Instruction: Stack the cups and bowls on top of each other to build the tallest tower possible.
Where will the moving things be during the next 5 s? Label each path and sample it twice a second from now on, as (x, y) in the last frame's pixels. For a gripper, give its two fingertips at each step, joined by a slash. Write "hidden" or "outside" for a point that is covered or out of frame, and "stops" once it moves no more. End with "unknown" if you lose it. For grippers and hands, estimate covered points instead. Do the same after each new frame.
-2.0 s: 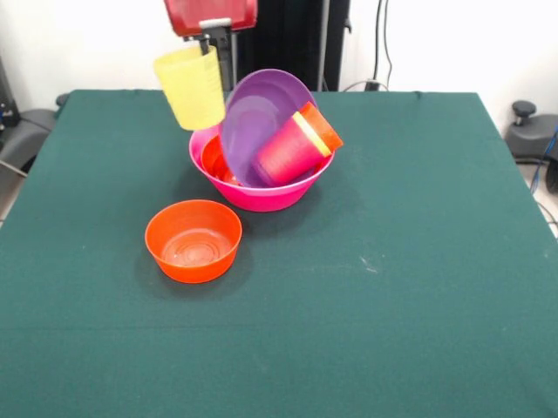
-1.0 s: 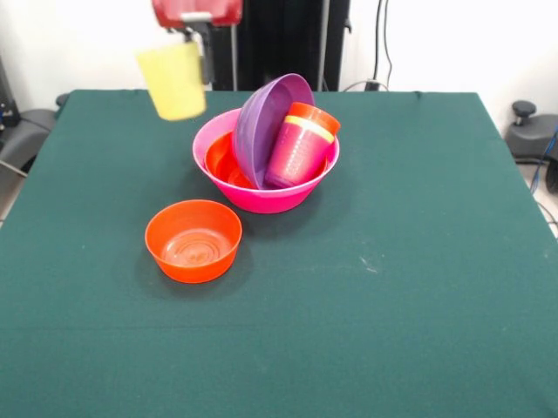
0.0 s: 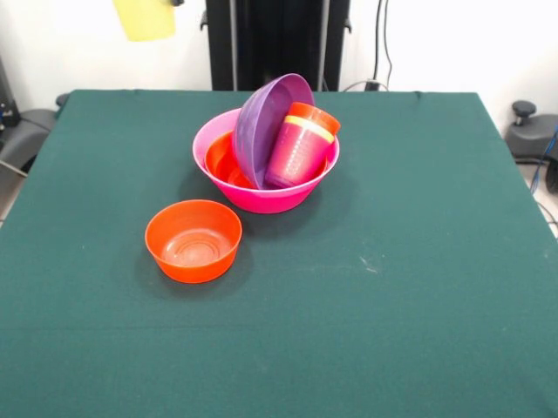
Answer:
yellow cup: (142, 6) (197, 17) (244, 44) (264, 68) (246, 73) (217, 23) (247, 10) (301, 15) (327, 22) (354, 48) (362, 75)
purple bowl: (275, 131) (275, 131) (277, 134) (286, 136) stops
nested blue and pink small bowls: hidden hidden (262, 141) (262, 142) (249, 145) stops
gripper: (177, 3)/(177, 3) (238, 18)/(238, 18) (293, 53)/(293, 53) (296, 79)/(296, 79) (276, 77)/(276, 77) (248, 24)/(248, 24) (286, 9)/(286, 9) (353, 20)/(353, 20) (356, 24)/(356, 24) (391, 57)/(391, 57) (396, 84)/(396, 84)

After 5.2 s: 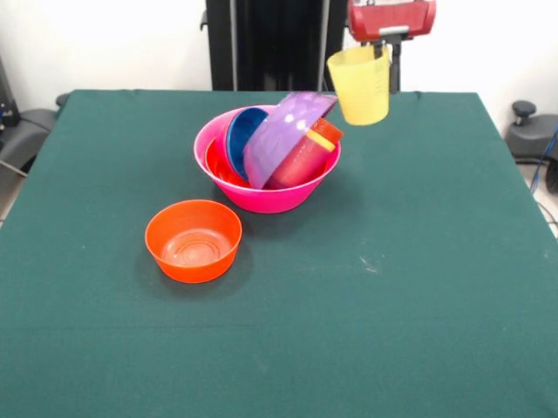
yellow cup: (360, 84) (344, 107) (316, 110) (275, 87) (255, 68) (269, 71) (297, 84) (286, 96) (260, 118) (252, 126) (246, 129)
purple bowl: (285, 136) (269, 130) (265, 129) (264, 130) (265, 131) (265, 131) (265, 131) (265, 131) (265, 133) (263, 134) (259, 134)
nested pink, yellow and orange cups: (302, 154) (296, 148) (294, 147) (297, 146) (299, 145) (299, 145) (299, 145) (302, 144) (314, 135) stops
gripper: (394, 89)/(394, 89) (377, 111)/(377, 111) (352, 123)/(352, 123) (311, 102)/(311, 102) (278, 70)/(278, 70) (300, 79)/(300, 79) (332, 91)/(332, 91) (318, 99)/(318, 99) (293, 123)/(293, 123) (286, 133)/(286, 133) (280, 134)/(280, 134)

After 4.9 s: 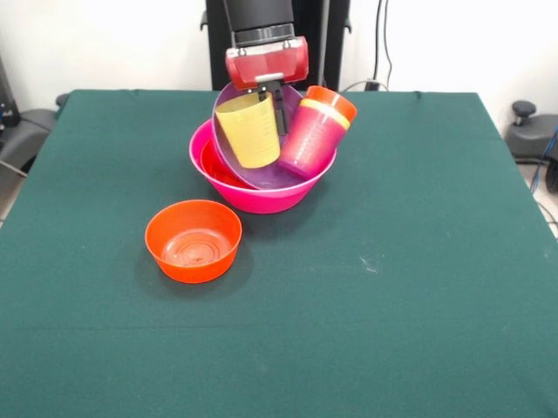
yellow cup: (248, 129) (237, 132) stops
gripper: (280, 134)/(280, 134) (270, 135)/(261, 137) (277, 132)/(249, 139) (277, 129)/(248, 136) (225, 64)/(195, 69) (175, 13)/(141, 15) (229, 62)/(194, 67) (265, 91)/(231, 98) (252, 104)/(215, 110) (259, 133)/(220, 140) (287, 170)/(249, 178)

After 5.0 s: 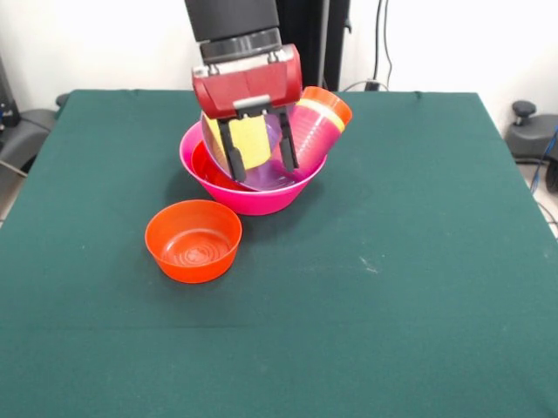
gripper: (287, 170)/(249, 178) (298, 185)/(262, 192) (299, 204)/(264, 212) (286, 216)/(250, 222) (268, 209)/(232, 215) (262, 222)/(226, 228) (250, 238)/(217, 243) (235, 247)/(204, 252) (246, 249)/(215, 254) (260, 253)/(230, 257) (254, 255)/(233, 258)

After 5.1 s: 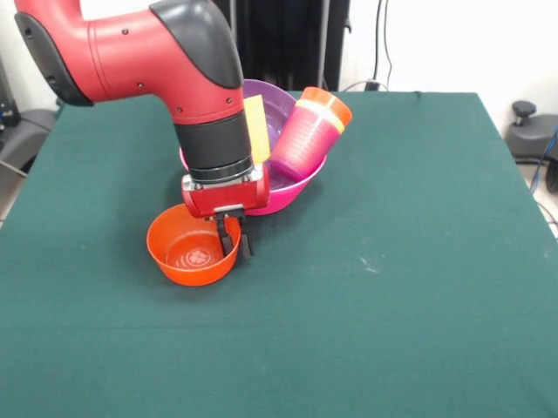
small orange bowl: (194, 244) (192, 244) (170, 216) (142, 176) (136, 122) (159, 52) (184, 14) (226, 8) (260, 19) (261, 39) (253, 60)
gripper: (245, 257)/(240, 257) (244, 257)/(239, 257) (227, 237)/(227, 237) (194, 184)/(194, 184) (191, 131)/(191, 131) (212, 59)/(212, 59) (235, 15)/(235, 15) (278, 7)/(278, 7) (313, 17)/(313, 17) (306, 44)/(306, 44) (292, 68)/(292, 68)

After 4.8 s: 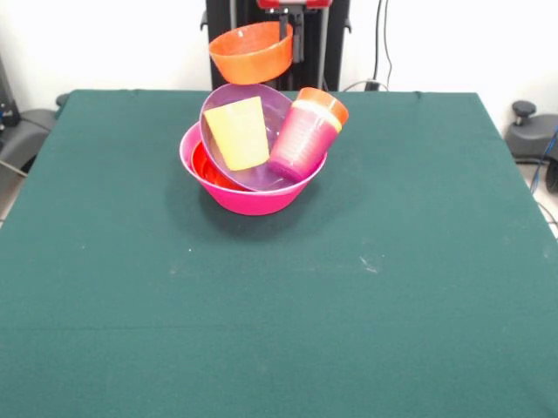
yellow cup: (238, 133) (240, 129) (245, 129) (245, 129) (245, 129) (245, 129) (243, 132) (245, 139) stops
small orange bowl: (251, 53) (255, 66) (259, 68) (240, 44) (224, 36) (221, 51) (220, 75) (212, 96) (202, 109) (202, 108) (214, 82)
purple bowl: (253, 138) (257, 142) (259, 142) (259, 142) (259, 142) (259, 142) (258, 143) (260, 146) (266, 149) stops
gripper: (294, 61)/(294, 61) (294, 74)/(294, 74) (298, 74)/(298, 74) (280, 53)/(280, 53) (266, 42)/(266, 42) (265, 60)/(265, 60) (268, 82)/(268, 82) (257, 106)/(257, 106) (247, 120)/(247, 120) (246, 122)/(246, 122) (256, 93)/(256, 93)

